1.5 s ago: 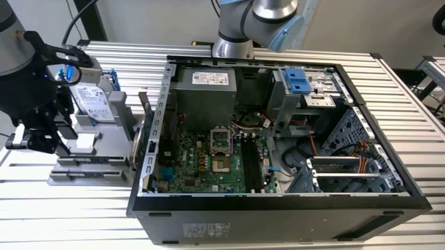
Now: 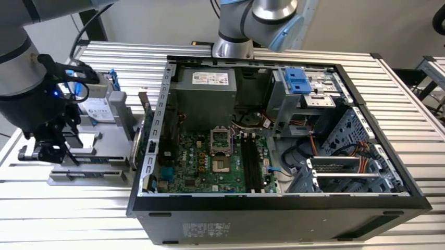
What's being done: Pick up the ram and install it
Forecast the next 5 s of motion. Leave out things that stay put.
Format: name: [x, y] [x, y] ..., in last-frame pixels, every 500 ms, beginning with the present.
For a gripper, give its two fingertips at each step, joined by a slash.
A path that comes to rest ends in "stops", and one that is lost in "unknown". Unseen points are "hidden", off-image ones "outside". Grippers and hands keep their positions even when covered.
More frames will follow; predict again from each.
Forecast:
gripper: [78, 132]/[61, 172] [80, 135]/[63, 175] [82, 139]/[66, 178] [84, 142]/[68, 181] [85, 145]/[70, 184] [87, 148]/[71, 187] [89, 150]/[74, 189] [91, 153]/[75, 191] [93, 155]/[77, 193] stops

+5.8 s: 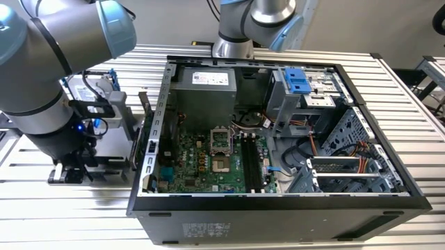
RAM stick: [87, 174] [87, 174] [87, 174] [87, 174] [87, 174] [87, 174] [87, 174] [87, 173] [87, 173] [83, 168] [79, 164]
gripper: [93, 154]/[80, 191] [94, 153]/[80, 190] [94, 154]/[80, 192] [94, 155]/[80, 192] [89, 175]/[89, 175] [89, 175]/[89, 175] [89, 175]/[89, 175] [89, 175]/[89, 175] [89, 175]/[89, 175] [86, 171]/[86, 171] [83, 166]/[83, 166]

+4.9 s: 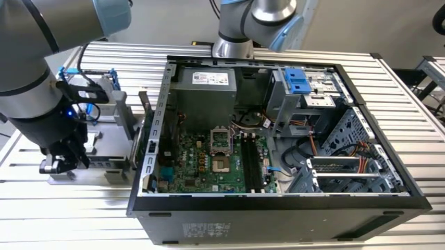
RAM stick: [80, 165] [77, 161] [74, 158] [72, 155] [69, 152] [66, 148] [64, 144] [61, 140] [58, 136] [55, 131] [52, 127]
gripper: [83, 167]/[83, 167] [80, 163]/[80, 163] [78, 160]/[78, 160] [76, 157]/[76, 157] [74, 154]/[74, 154] [72, 151]/[72, 151] [69, 146]/[69, 146] [65, 142]/[65, 142] [62, 137]/[62, 137] [59, 133]/[59, 133] [56, 129]/[56, 129]

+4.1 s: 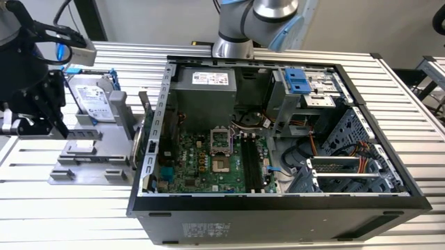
RAM stick: [58, 135] [55, 131] [51, 126] [48, 122] [45, 118] [43, 116] [42, 114] [41, 113] [42, 112] stops
gripper: [61, 136]/[61, 136] [59, 132]/[59, 132] [56, 129]/[56, 129] [53, 125]/[53, 125] [49, 120]/[49, 120] [46, 115]/[46, 115] [45, 114]/[45, 114] [45, 114]/[45, 114] [43, 111]/[43, 111] stops

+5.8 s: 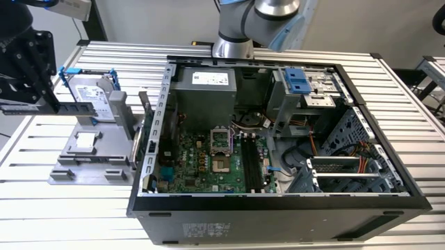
RAM stick: [47, 109] [54, 109] [61, 109] [70, 109] [78, 109] [87, 109] [95, 109] [102, 109] [113, 109] [121, 109] [130, 110]
gripper: [51, 110]/[51, 110] [58, 110]/[58, 110] [66, 110]/[66, 110] [74, 110]/[74, 110] [82, 110]/[82, 110] [91, 110]/[91, 110] [100, 110]/[100, 110] [109, 110]/[109, 110] [118, 110]/[118, 110] [126, 110]/[126, 110] [135, 111]/[135, 111]

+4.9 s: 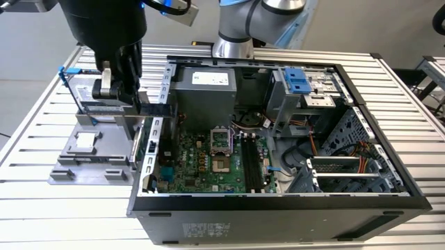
RAM stick: [128, 110] [137, 110] [146, 110] [155, 110] [164, 110] [169, 110] [172, 110] [176, 110] [180, 110] [186, 110] [196, 110]
gripper: [133, 111]/[133, 111] [142, 111]/[142, 111] [150, 111]/[150, 111] [159, 111]/[159, 111] [168, 111]/[168, 111] [176, 111]/[176, 111] [177, 111]/[177, 111] [180, 111]/[180, 111] [184, 111]/[184, 111] [189, 111]/[189, 111] [199, 111]/[199, 111]

